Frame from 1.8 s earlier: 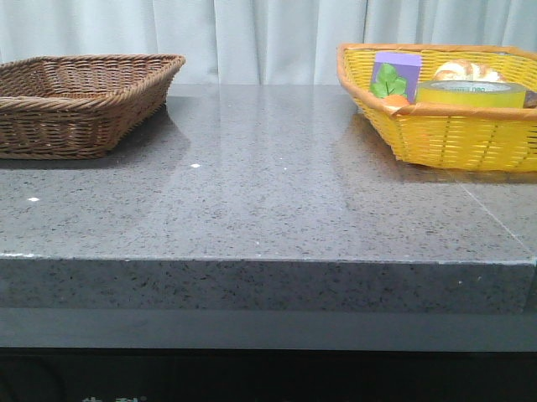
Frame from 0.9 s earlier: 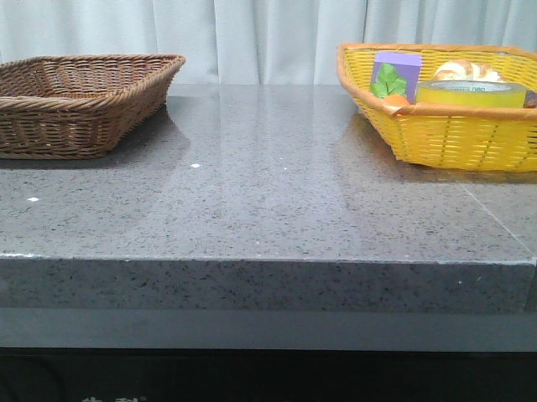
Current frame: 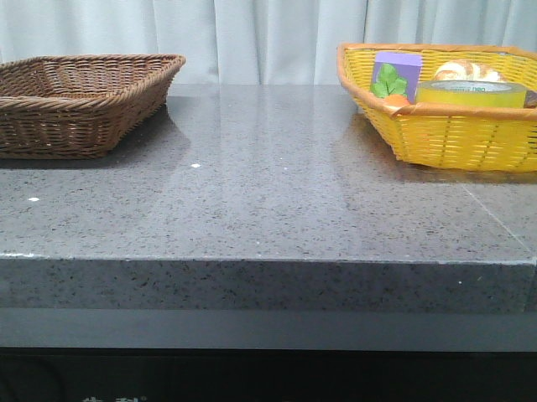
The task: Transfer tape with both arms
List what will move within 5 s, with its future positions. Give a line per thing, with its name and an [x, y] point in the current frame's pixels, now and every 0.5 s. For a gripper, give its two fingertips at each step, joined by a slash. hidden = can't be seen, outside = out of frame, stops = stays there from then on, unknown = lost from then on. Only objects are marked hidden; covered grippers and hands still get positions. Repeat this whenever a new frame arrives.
yellow tape roll: [472, 113] [472, 113] [472, 113] [472, 113] [472, 113] [473, 112] [474, 112] [472, 113] [473, 113] [477, 26] [318, 2]
robot's right gripper: outside outside outside outside outside [491, 48]/[532, 52] [480, 89]/[519, 91] [491, 100]/[522, 100] [500, 103]/[519, 102] [510, 14]/[530, 14] outside

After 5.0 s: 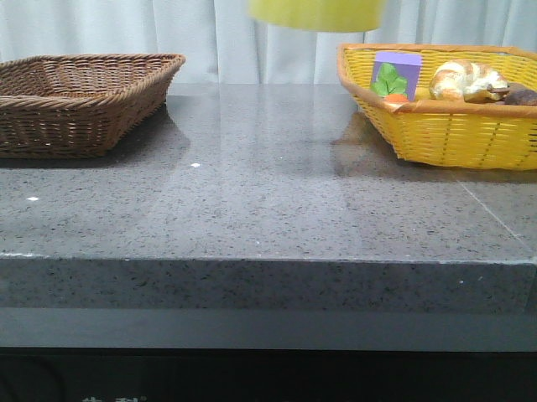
yellow tape roll: [317, 2] [271, 81] [234, 144] [234, 145] [234, 145] [234, 145] [234, 145] [234, 145] [234, 145] [234, 145] [236, 137]
robot's left gripper: outside outside outside outside outside outside outside outside [188, 22]/[226, 39] [234, 124]/[268, 144] [249, 154]/[267, 166]
robot's right gripper: outside [269, 87]/[287, 84] [259, 123]/[282, 118] [264, 12]/[296, 12] outside outside outside stops

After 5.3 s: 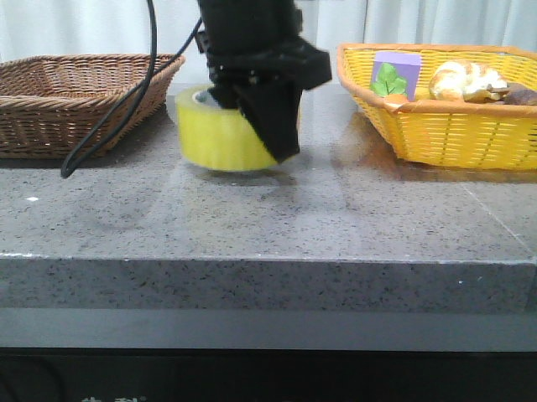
yellow tape roll: [238, 128] [221, 37] [82, 0] [37, 61] [43, 96] [46, 102] stops
robot's left gripper: [255, 139]/[266, 145] [244, 39]/[256, 43] outside [49, 50]/[62, 52] [60, 81]/[89, 88] [50, 56]/[84, 62] outside outside outside stops

